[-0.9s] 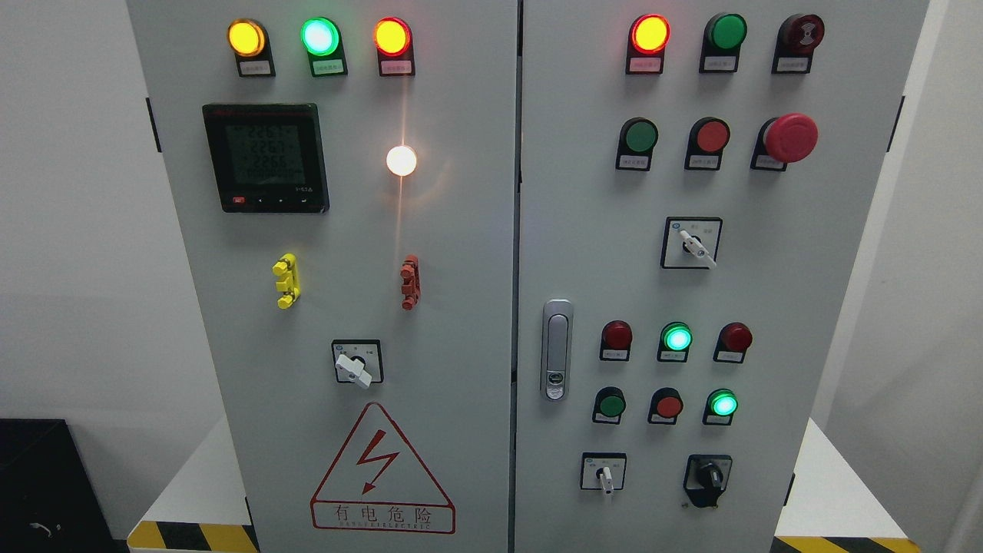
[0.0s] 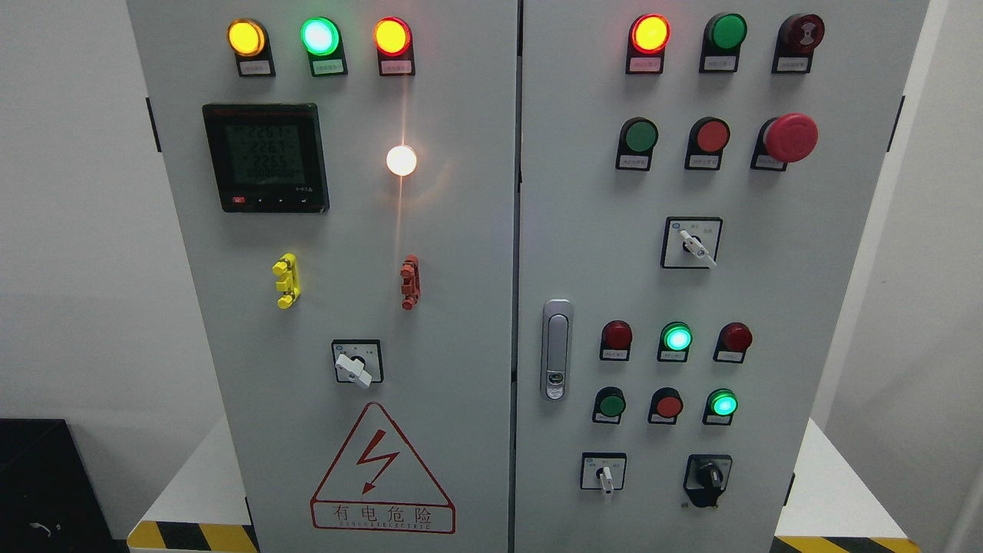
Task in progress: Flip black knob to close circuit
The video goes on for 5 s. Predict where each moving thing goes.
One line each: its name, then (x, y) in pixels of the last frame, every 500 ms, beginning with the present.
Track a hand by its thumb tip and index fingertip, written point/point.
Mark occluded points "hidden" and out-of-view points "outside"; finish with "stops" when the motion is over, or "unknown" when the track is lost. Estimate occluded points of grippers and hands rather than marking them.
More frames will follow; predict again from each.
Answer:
grey robot hand: outside outside outside outside outside outside outside outside (679, 539)/(742, 535) (682, 524)/(744, 521) (685, 507)/(747, 504)

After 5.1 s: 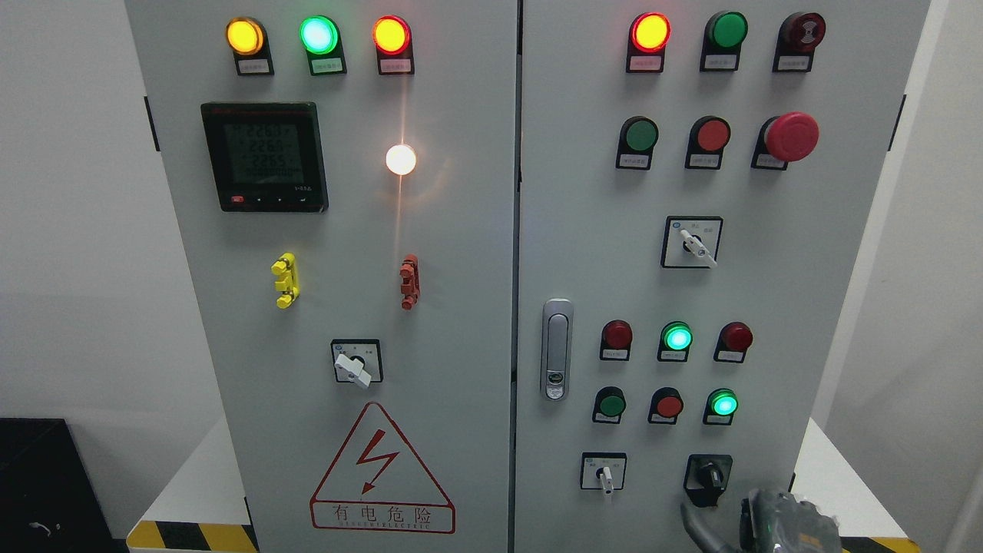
grey robot hand: (685, 504)/(748, 501) (690, 495)/(751, 492) (693, 492)/(756, 488) (694, 492)/(757, 490) (702, 496)/(768, 492) (713, 501)/(774, 492) (717, 501)/(777, 489) (716, 500)/(776, 487) (705, 496)/(769, 489) (698, 504)/(759, 499) (691, 516)/(751, 510)

